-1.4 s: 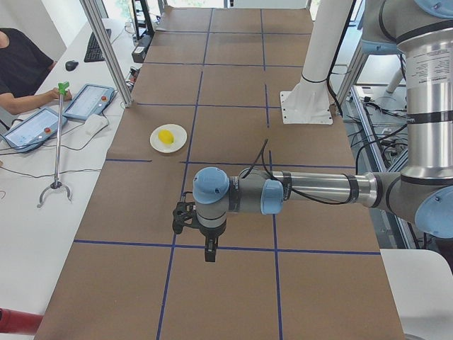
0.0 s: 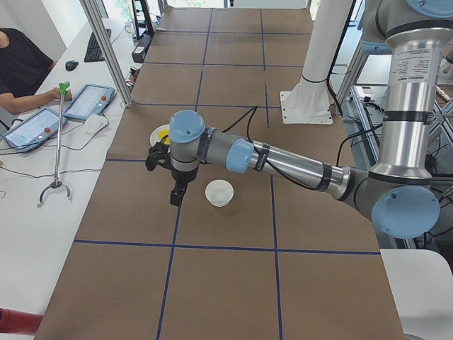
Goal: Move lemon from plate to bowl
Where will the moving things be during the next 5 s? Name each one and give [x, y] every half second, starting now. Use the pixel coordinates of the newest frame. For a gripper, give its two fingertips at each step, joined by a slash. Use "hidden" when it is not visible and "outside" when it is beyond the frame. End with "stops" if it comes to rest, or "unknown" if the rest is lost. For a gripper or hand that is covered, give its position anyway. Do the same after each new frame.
black robot gripper: [175, 205]/[178, 197] [169, 180]/[172, 172] [163, 154]/[165, 148] [159, 140]/[162, 134] [160, 139]/[163, 132] [160, 140]/[164, 133] [161, 142]/[166, 134] stops

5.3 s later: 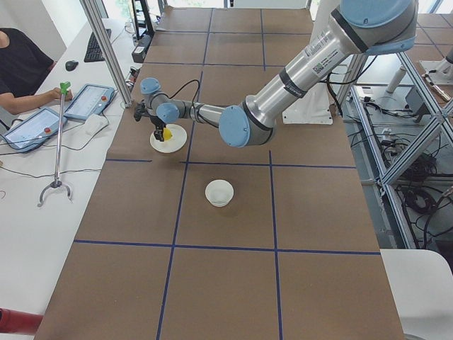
yellow lemon: [163, 134] [169, 133] [179, 142] [193, 159] [207, 175] [213, 182] [219, 189] [221, 195] stops
black robot gripper: [161, 141]/[165, 135] [166, 140]/[169, 134] [177, 150]/[180, 143] [192, 167]/[194, 159] [207, 183]/[208, 175] [213, 191]/[214, 182] [219, 198]/[220, 189] [219, 199]/[220, 189] [216, 198]/[217, 189] [206, 212]/[208, 202] [196, 226]/[198, 216]

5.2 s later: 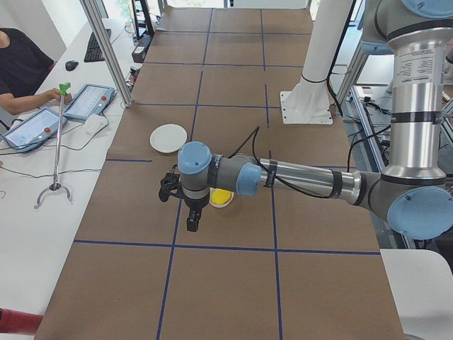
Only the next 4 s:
black robot gripper: [192, 231]/[195, 221] [196, 239]/[198, 229] [200, 247]/[202, 237] [204, 256]/[206, 245] [205, 256]/[207, 246] stops

